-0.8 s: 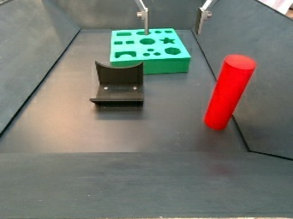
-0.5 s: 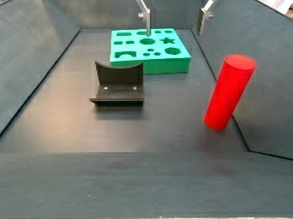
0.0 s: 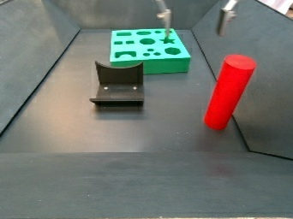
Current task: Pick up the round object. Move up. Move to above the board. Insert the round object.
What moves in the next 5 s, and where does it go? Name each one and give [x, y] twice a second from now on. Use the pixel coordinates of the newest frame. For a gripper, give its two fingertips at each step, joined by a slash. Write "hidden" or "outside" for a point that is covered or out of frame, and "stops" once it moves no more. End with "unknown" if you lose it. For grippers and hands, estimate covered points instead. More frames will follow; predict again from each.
red cylinder: [229, 92] [229, 92] [229, 92] [229, 92] [230, 92] [231, 92] [233, 92] [238, 80] [248, 58] [249, 36] [226, 16]
gripper: [169, 35]/[214, 35] [203, 44]/[252, 44] [218, 56]/[266, 57] [213, 75]/[258, 76] [219, 83]/[246, 84] [223, 83]/[242, 83] [224, 83]/[244, 83] [228, 73]/[249, 73] [236, 49]/[260, 49] [247, 10]/[278, 8] outside

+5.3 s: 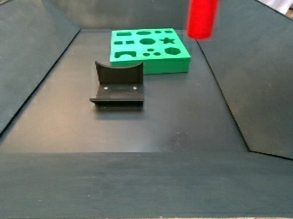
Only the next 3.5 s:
red cylinder: [205, 5] [184, 1] hidden hidden hidden hidden [145, 12] [146, 19]
gripper: outside outside outside outside outside outside [139, 1]/[151, 2] [142, 7]/[154, 7]

